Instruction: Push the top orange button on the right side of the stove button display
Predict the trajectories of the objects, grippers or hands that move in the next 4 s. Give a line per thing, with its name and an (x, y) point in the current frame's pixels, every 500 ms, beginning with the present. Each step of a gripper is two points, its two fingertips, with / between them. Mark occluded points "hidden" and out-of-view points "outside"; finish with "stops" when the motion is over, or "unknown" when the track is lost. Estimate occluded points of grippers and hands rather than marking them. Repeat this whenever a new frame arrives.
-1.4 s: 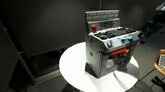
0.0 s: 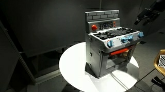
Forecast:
black robot gripper: (135, 25)/(144, 25) (129, 24)/(137, 24) (122, 23)/(131, 23) (117, 22)/(126, 23) (117, 23)/(126, 24) (116, 23)/(125, 24) (115, 24)/(124, 25) (117, 24)/(126, 25) (121, 24)/(130, 25)

